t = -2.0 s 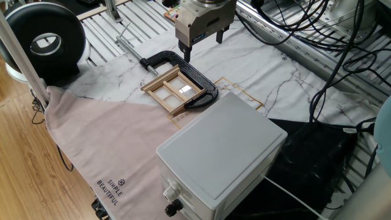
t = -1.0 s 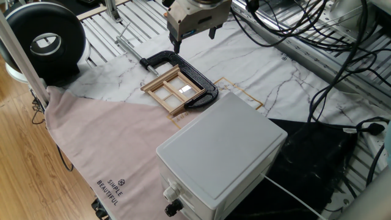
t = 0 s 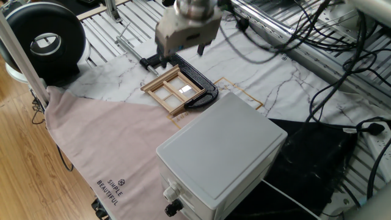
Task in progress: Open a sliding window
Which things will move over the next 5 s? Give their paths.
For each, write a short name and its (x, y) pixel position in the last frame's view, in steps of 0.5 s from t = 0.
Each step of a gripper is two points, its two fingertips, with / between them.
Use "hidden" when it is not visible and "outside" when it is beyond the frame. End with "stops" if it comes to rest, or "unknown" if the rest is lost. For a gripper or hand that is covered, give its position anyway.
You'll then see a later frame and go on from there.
gripper: (181, 60)/(183, 59) (180, 79)/(183, 78) (170, 89)/(182, 83) (173, 90)/(186, 83) (184, 91)/(190, 87) (190, 97)/(193, 96) (197, 107)/(203, 103) (170, 110)/(183, 103) (162, 105)/(174, 98) (168, 112)/(180, 105) (164, 112)/(170, 109)

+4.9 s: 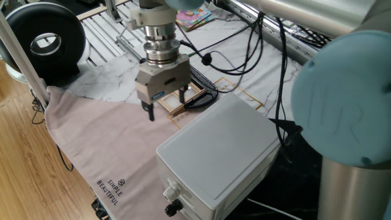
gripper: (166, 113)/(172, 109) (142, 109)/(155, 104) (148, 103)/(162, 96) (161, 101)/(173, 93) (163, 100)/(175, 93) (160, 100)/(172, 93) (161, 103)/(173, 96) (153, 110)/(171, 100) (156, 113)/(173, 102) (149, 112)/(167, 102) (146, 112)/(164, 103)

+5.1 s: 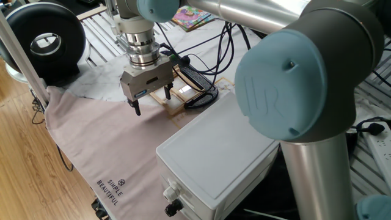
gripper: (146, 111)/(164, 102) (147, 111)/(165, 102) (148, 110)/(165, 101) (148, 111)/(165, 101) (145, 110)/(163, 101) (143, 108)/(160, 99) (140, 106)/(157, 97) (137, 102)/(154, 94) (133, 99)/(150, 90) (131, 98)/(148, 90) (143, 99)/(155, 93)

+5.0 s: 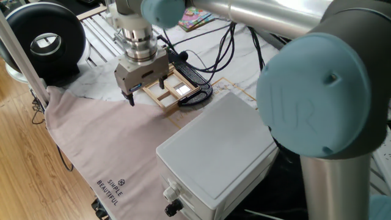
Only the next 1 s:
gripper: (143, 99)/(155, 93) (144, 83)/(150, 80) (149, 65)/(155, 62)

